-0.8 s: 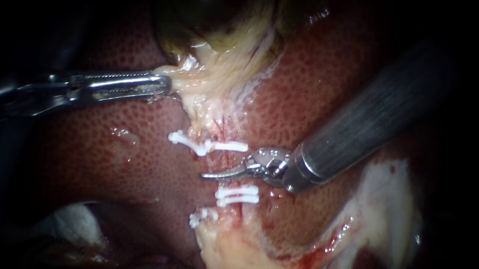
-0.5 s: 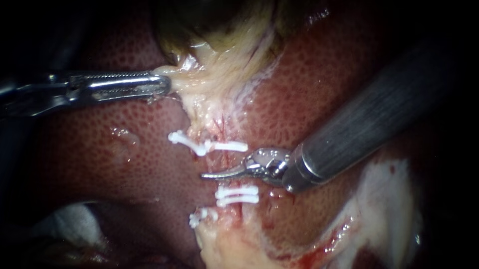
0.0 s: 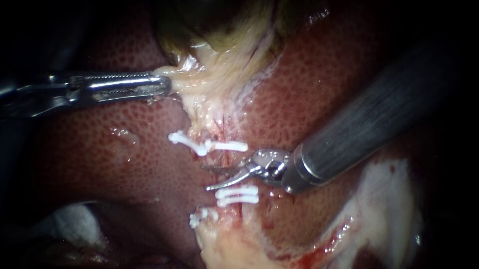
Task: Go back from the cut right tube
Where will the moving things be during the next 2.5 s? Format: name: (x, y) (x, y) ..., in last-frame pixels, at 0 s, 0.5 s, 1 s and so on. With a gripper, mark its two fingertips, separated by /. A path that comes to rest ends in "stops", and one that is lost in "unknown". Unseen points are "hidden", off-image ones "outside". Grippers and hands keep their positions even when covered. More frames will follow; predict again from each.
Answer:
left gripper: (170, 81)/(171, 88) (170, 81)/(171, 89) (169, 81)/(170, 89) (178, 91)/(179, 98) (202, 104)/(202, 111) (216, 103)/(216, 111)
right gripper: (203, 166)/(206, 189) (207, 171)/(214, 196) (256, 155)/(262, 186) (287, 143)/(293, 178) (290, 139)/(296, 175) (291, 137)/(296, 173)

